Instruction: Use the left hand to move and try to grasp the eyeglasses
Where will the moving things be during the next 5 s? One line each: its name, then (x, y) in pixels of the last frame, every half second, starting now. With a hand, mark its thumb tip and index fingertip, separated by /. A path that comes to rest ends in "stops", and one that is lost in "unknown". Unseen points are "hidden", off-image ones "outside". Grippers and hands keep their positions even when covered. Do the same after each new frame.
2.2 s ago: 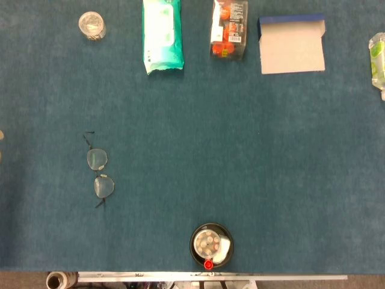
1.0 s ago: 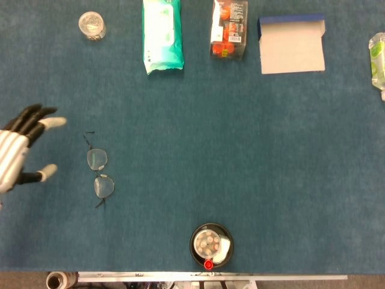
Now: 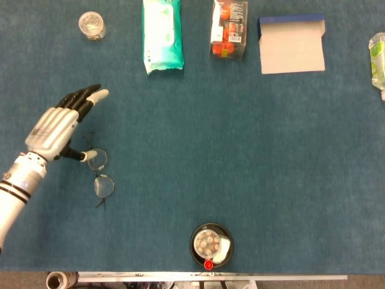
thin-framed eyeglasses: (100, 172) (100, 172) (95, 161) (86, 149) (71, 140) (60, 135) (59, 134) (59, 134) (59, 135) (62, 136) (65, 138)
left robot hand: (96, 152)/(108, 91) (96, 143)/(100, 81) (81, 131)/(80, 69) (60, 120)/(56, 61) (35, 115)/(33, 63) (16, 119)/(16, 73) (7, 127)/(6, 79) outside (7, 130)/(4, 87) (36, 110)/(20, 48) (60, 120)/(49, 59)

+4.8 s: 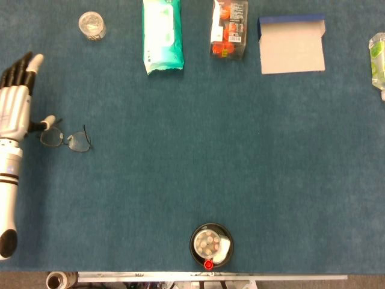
left robot hand: (54, 117)/(42, 55) (69, 124)/(61, 65) (72, 121)/(63, 64) (78, 127)/(72, 71) (76, 124)/(71, 67) (73, 128)/(71, 67) (87, 133)/(87, 72) (93, 130)/(96, 70) (78, 123)/(79, 62) (55, 118)/(51, 58) (55, 124)/(51, 66)

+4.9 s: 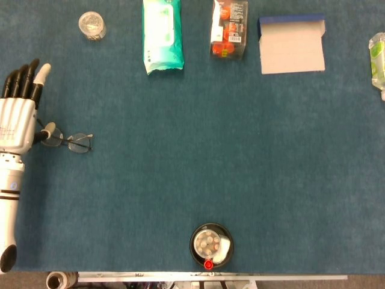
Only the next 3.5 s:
left robot hand: (54, 123)/(49, 64) (61, 128)/(60, 71) (62, 130)/(61, 75) (58, 132)/(57, 77) (57, 135)/(55, 79) (62, 135)/(60, 81) (51, 135)/(52, 77) outside

